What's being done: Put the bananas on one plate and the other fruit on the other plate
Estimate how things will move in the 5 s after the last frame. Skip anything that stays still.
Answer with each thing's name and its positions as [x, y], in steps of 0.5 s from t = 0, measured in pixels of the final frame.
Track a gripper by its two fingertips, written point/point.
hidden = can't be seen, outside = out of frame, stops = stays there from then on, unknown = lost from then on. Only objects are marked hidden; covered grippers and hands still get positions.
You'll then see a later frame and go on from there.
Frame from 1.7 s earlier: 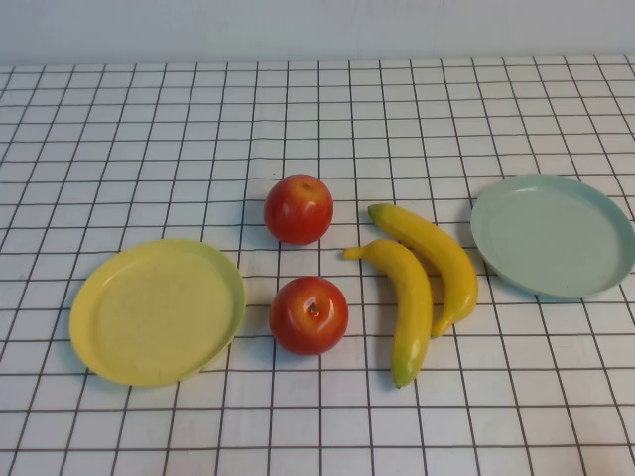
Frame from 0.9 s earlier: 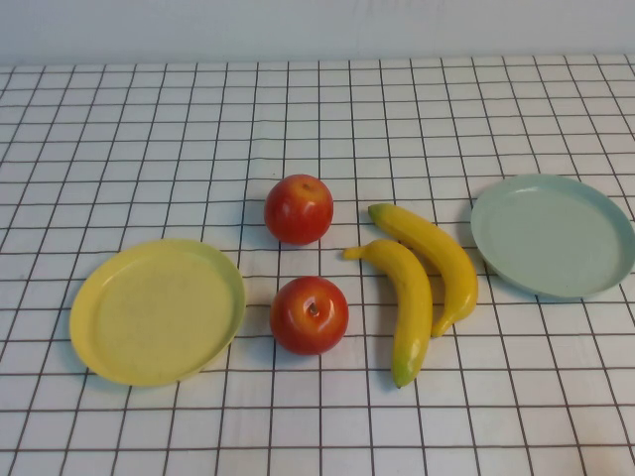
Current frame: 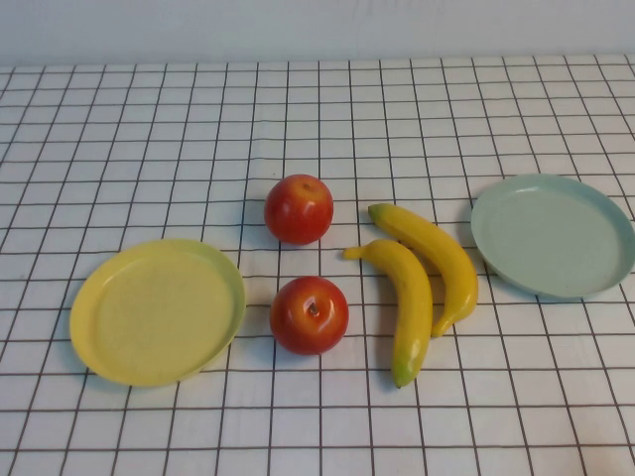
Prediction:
red apple: [309, 315] [309, 315] [309, 315] [309, 315] [309, 315] [311, 313] [290, 253] [143, 240] [124, 258] [151, 259] [150, 268]
robot's left gripper: outside [28, 249]/[28, 249] [123, 233]/[123, 233] [185, 262]/[239, 301] [279, 269]/[325, 316] [294, 285]/[337, 332] [279, 242]/[321, 286] [93, 211]/[152, 235] [92, 240]/[150, 254] [114, 244]/[177, 258] [220, 147]/[279, 167]

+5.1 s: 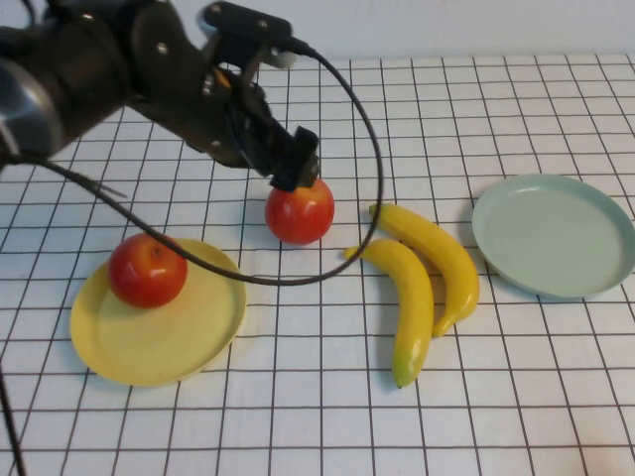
red apple: [148, 270] [136, 274] [125, 278] [119, 281] [120, 281] [117, 281] [110, 279] stops
red apple: [299, 209] [299, 210] [299, 212] [276, 216] [219, 225] [190, 250] [200, 290] [204, 300] stops
robot's left gripper: [255, 151]/[310, 177] [305, 154]/[353, 184] [286, 179]/[330, 212] [285, 195]/[324, 223] [243, 145]/[287, 177] [152, 254]/[202, 282] [169, 258]/[226, 286] [122, 176]/[175, 194] [46, 243]/[47, 243] [1, 327]/[1, 327] outside

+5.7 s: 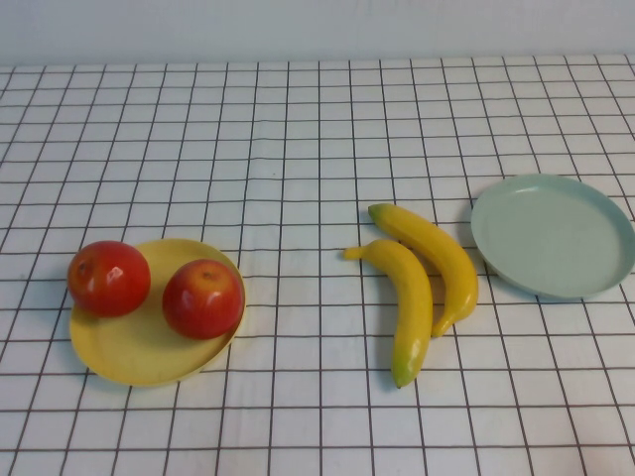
yellow banana: [439, 258] [439, 258] [439, 258] [439, 258] [439, 258] [439, 258] [439, 258] [439, 258] [439, 258] [440, 259] [554, 208]
robot's right gripper: outside outside outside outside outside outside [554, 267]/[554, 267] [448, 243]/[462, 233] [431, 247]/[463, 228] [432, 261]/[453, 249] [546, 196]/[572, 187]

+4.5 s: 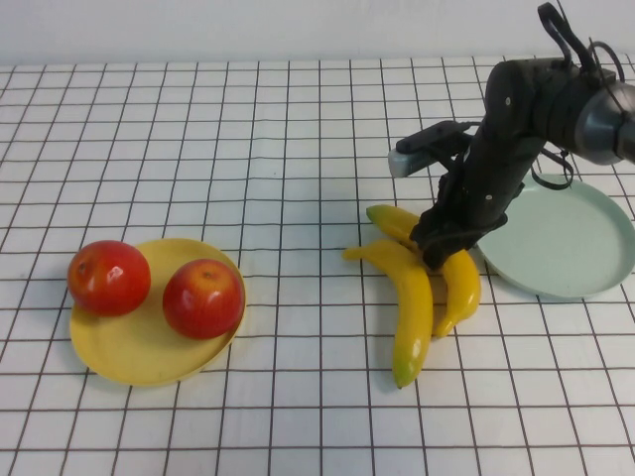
yellow banana: [440, 259] [554, 208] [587, 219] [585, 222] [578, 226] stops
yellow banana: [405, 299] [405, 299] [405, 299] [406, 301] [407, 303] [427, 292] [474, 262] [521, 231] [529, 227] stops
robot's right gripper: [432, 261]/[453, 249] [546, 196]/[572, 187] [573, 226]/[606, 219] [475, 222]/[509, 207] [389, 286]/[423, 272] [397, 294]/[422, 284] [514, 218]/[541, 212] [519, 222]/[552, 216] [551, 144]/[553, 143] outside outside

